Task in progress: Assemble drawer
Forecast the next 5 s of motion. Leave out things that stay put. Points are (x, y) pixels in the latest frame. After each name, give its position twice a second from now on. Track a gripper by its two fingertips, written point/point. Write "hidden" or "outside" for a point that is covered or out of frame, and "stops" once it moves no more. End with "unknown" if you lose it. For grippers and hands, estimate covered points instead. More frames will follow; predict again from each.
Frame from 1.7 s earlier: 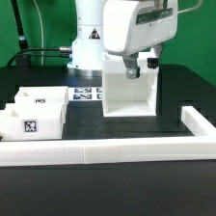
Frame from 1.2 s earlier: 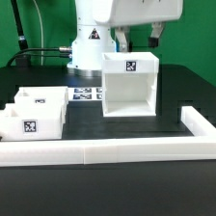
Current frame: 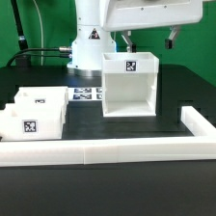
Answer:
white drawer housing: (130, 84) (130, 84) (130, 84) (130, 85) (130, 85) (132, 89) (136, 96) (138, 101) (139, 101) (145, 101) (156, 101)
gripper: (135, 52)/(166, 48) (137, 55)/(168, 53) (138, 61)/(167, 59) (151, 60)/(155, 60) (152, 60)/(153, 60) (155, 62)/(156, 61) (162, 70)/(164, 70) (162, 71)/(164, 71) (170, 77)/(173, 76) (173, 76)/(176, 76) (175, 76)/(177, 76)

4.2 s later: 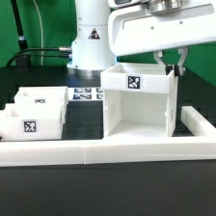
white drawer housing: (139, 102) (149, 101) (160, 100) (171, 102) (176, 106) stops
gripper: (172, 76)/(175, 75) (171, 77)/(174, 77) (176, 77)/(177, 77) (179, 81)/(179, 81) (186, 84)/(187, 84) (184, 84)/(190, 84) (174, 75)/(193, 72) (147, 50)/(168, 39) (97, 58)/(133, 49) (81, 62)/(119, 55) (53, 79)/(90, 76)

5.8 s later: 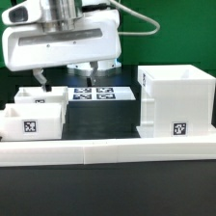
white drawer with knob: (32, 122) (32, 122) (32, 122) (32, 122) (31, 121) (30, 121) (43, 112) (53, 108) (66, 112) (78, 115) (87, 116)
gripper: (51, 90)/(86, 86) (47, 99)/(82, 95) (43, 111)/(77, 108) (41, 122)/(75, 120) (46, 122)/(69, 121) (57, 122)/(59, 121) (64, 118)/(66, 118) (77, 106)/(79, 106) (83, 108)/(85, 108) (84, 109)/(85, 108) (87, 110)/(87, 109)

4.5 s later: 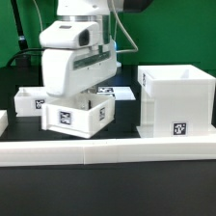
white drawer with knob: (78, 115) (87, 116) (93, 118) (99, 119) (106, 122) (113, 124) (115, 124) (122, 124) (126, 124) stops
gripper: (84, 109)/(85, 108) (87, 110)/(87, 109) (96, 110)/(97, 110) (95, 113)/(95, 112) (100, 116)/(100, 115) (103, 117)/(103, 117) (109, 119)/(109, 118) (111, 119)/(111, 118) (117, 120)/(117, 119) stops

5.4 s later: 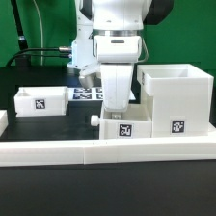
white drawer with knob: (125, 125) (125, 125) (126, 125) (120, 125) (120, 125) (122, 125) (124, 124) (125, 124) (125, 124) (125, 124) (127, 124)
gripper: (116, 120)/(116, 119) (117, 120)/(117, 119) (117, 120)/(117, 119) (109, 120)/(109, 119) (111, 120)/(111, 119) (113, 119)/(113, 118) (116, 119)/(116, 119) (115, 120)/(115, 119) stops

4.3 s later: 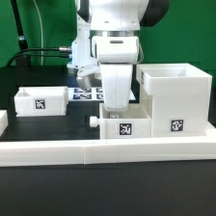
white drawer with knob: (125, 124) (126, 124) (128, 124) (130, 125) (131, 125) (132, 126) (133, 127) (133, 127) (139, 126) (156, 125) (167, 125)
gripper: (113, 120)/(113, 119) (115, 119)/(115, 119) (115, 119)/(115, 118) (118, 119)/(118, 118) (119, 116)/(118, 111) (105, 95)/(104, 83) (95, 114)/(93, 100) (79, 118)/(78, 103) (91, 123)/(90, 107) (119, 121)/(119, 105) (122, 118)/(124, 102)

